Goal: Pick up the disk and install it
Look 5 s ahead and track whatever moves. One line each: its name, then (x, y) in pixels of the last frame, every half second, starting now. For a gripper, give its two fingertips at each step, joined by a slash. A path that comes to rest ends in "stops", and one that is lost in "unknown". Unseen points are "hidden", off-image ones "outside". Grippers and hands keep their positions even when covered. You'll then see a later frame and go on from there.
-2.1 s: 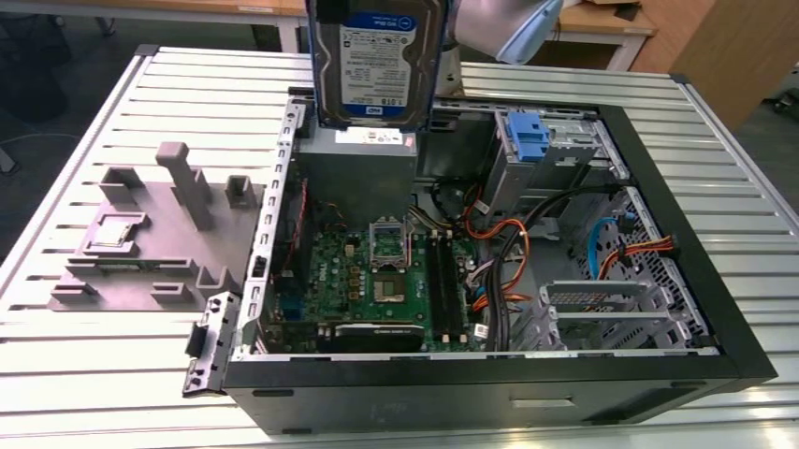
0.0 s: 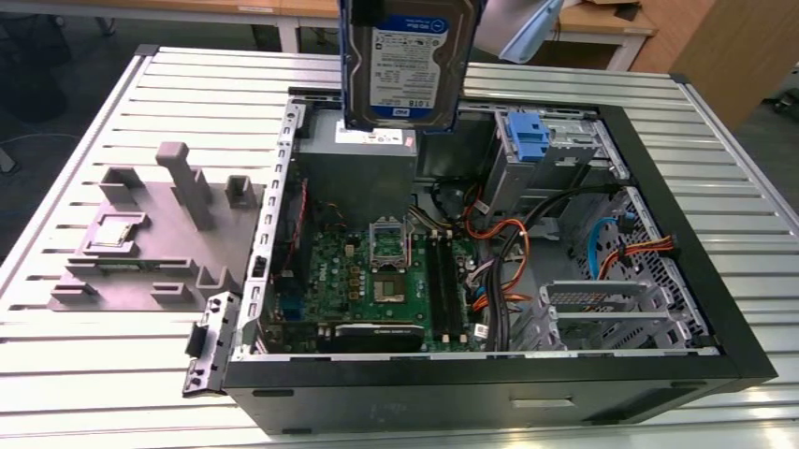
hard disk in blue caddy: (407, 54) (412, 54) (418, 54) (423, 55) (428, 55) (428, 55) (428, 55) (428, 56) (430, 59) (431, 62) (433, 65)
black Robotiq gripper: (366, 26)/(366, 17) (371, 26)/(371, 18) (377, 27)/(377, 18) (383, 27)/(383, 18) (388, 27)/(388, 19) (388, 27)/(388, 19) (388, 27)/(388, 19) (388, 28)/(388, 19) (389, 32)/(389, 23) (389, 36)/(389, 27) (390, 40)/(390, 31)

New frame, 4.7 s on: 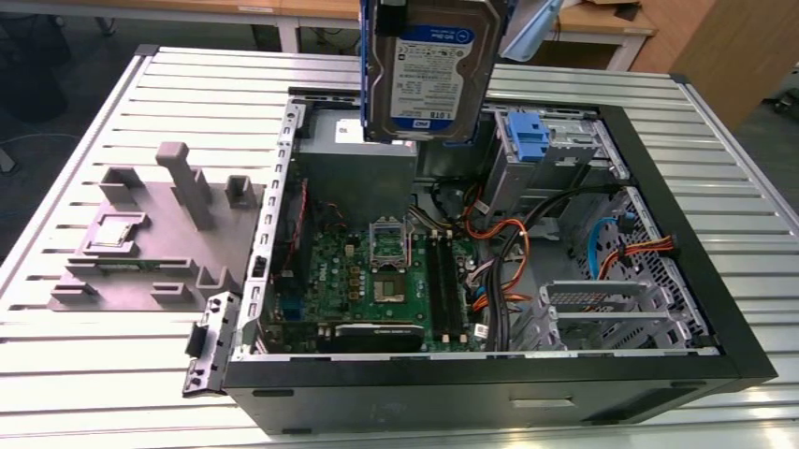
hard disk in blue caddy: (432, 64) (433, 67) (435, 69) (436, 70) (437, 72) (438, 75) (439, 79) (441, 83) (443, 87) (447, 90) (452, 92)
black Robotiq gripper: (390, 37)/(390, 29) (390, 41)/(390, 32) (391, 44)/(391, 34) (392, 45)/(392, 35) (393, 47)/(393, 37) (394, 51)/(394, 41) (395, 55)/(395, 45) (396, 60)/(396, 50) (398, 63)/(398, 54) (402, 66)/(402, 56) (408, 68)/(408, 58)

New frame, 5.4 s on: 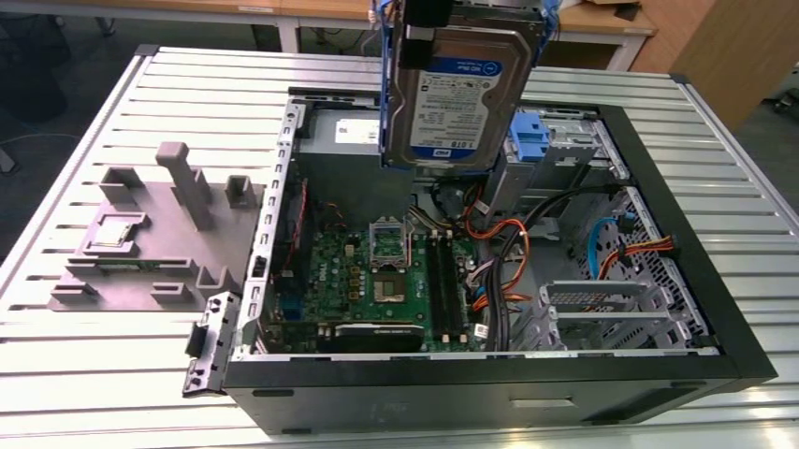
hard disk in blue caddy: (458, 92) (459, 94) (460, 96) (463, 100) (465, 104) (468, 108) (472, 111) (483, 112) (494, 113) (498, 115) (500, 118)
black Robotiq gripper: (415, 70)/(413, 60) (415, 71)/(414, 61) (417, 74)/(415, 64) (419, 78)/(418, 68) (421, 82)/(420, 72) (424, 86)/(423, 75) (428, 90)/(427, 79) (441, 92)/(439, 80) (453, 93)/(451, 82) (459, 94)/(456, 83) (460, 99)/(458, 88)

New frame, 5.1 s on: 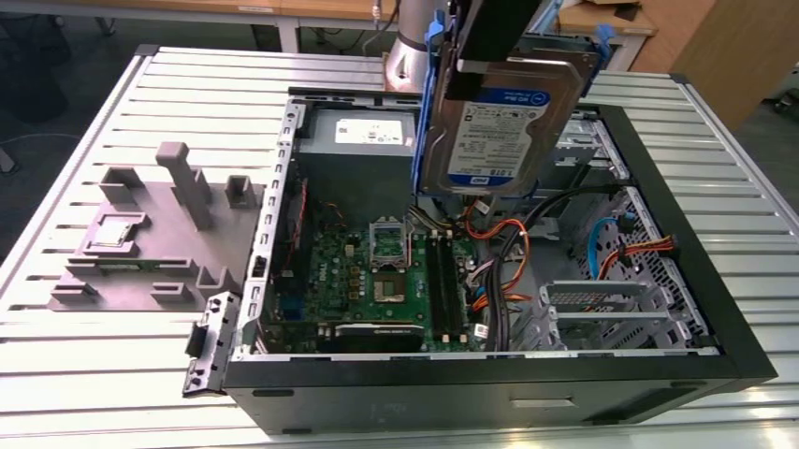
hard disk in blue caddy: (501, 118) (504, 128) (510, 136) (522, 142) (533, 144) (541, 146) (545, 150) (548, 156) (551, 161) (556, 167) (565, 174)
black Robotiq gripper: (461, 100)/(458, 89) (463, 109)/(460, 98) (469, 119)/(466, 107) (483, 126)/(479, 113) (497, 128)/(493, 116) (504, 129)/(501, 117) (508, 135)/(504, 122) (510, 141)/(507, 129) (513, 148)/(509, 136) (516, 156)/(512, 143) (527, 164)/(522, 151)

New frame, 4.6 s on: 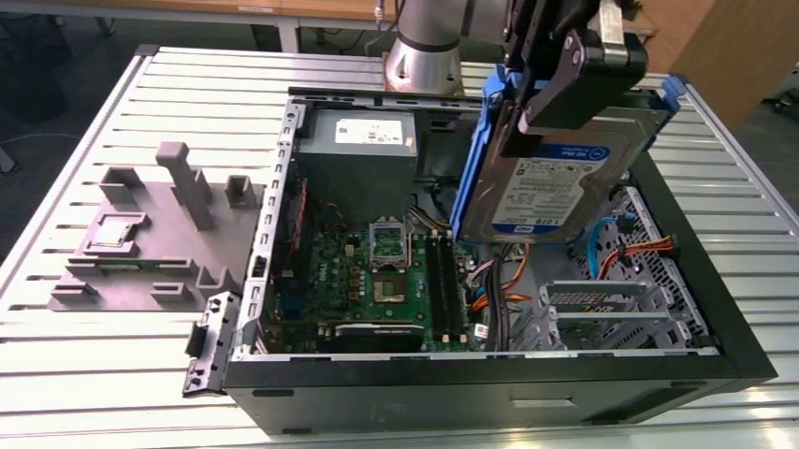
hard disk in blue caddy: (557, 168) (567, 176) (574, 178) (581, 180) (595, 186) (604, 190) (607, 191) (610, 191) (614, 192) (621, 194) (628, 196)
black Robotiq gripper: (517, 157)/(513, 145) (529, 166)/(524, 152) (538, 168)/(533, 154) (546, 170)/(541, 156) (563, 177)/(557, 164) (574, 183)/(568, 169) (577, 184)/(571, 170) (581, 185)/(574, 171) (585, 186)/(578, 173) (593, 188)/(586, 175) (602, 191)/(595, 177)

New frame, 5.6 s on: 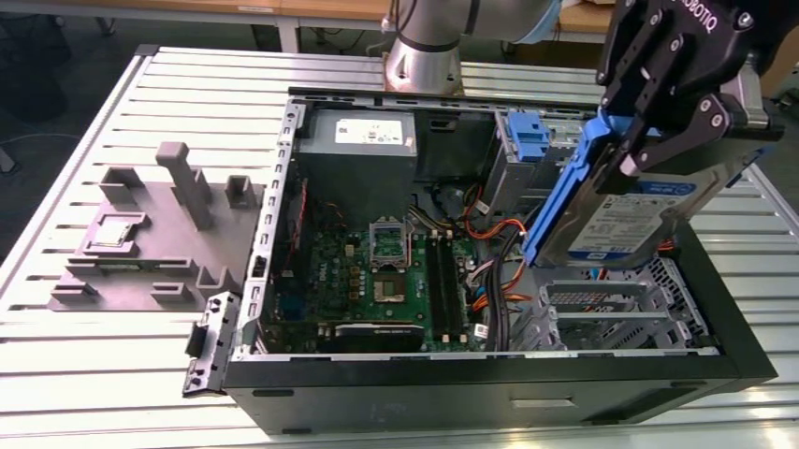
hard disk in blue caddy: (637, 198) (642, 201) (645, 203) (649, 205) (653, 207) (656, 210) (657, 213) (657, 216) (659, 221) (661, 225) (664, 229)
black Robotiq gripper: (612, 193)/(604, 180) (618, 196)/(610, 183) (622, 198)/(615, 185) (627, 201)/(619, 187) (630, 204)/(623, 190) (633, 207)/(626, 194) (634, 211)/(627, 198) (634, 215)/(627, 201) (637, 219)/(630, 206) (640, 224)/(633, 210) (642, 229)/(635, 215)

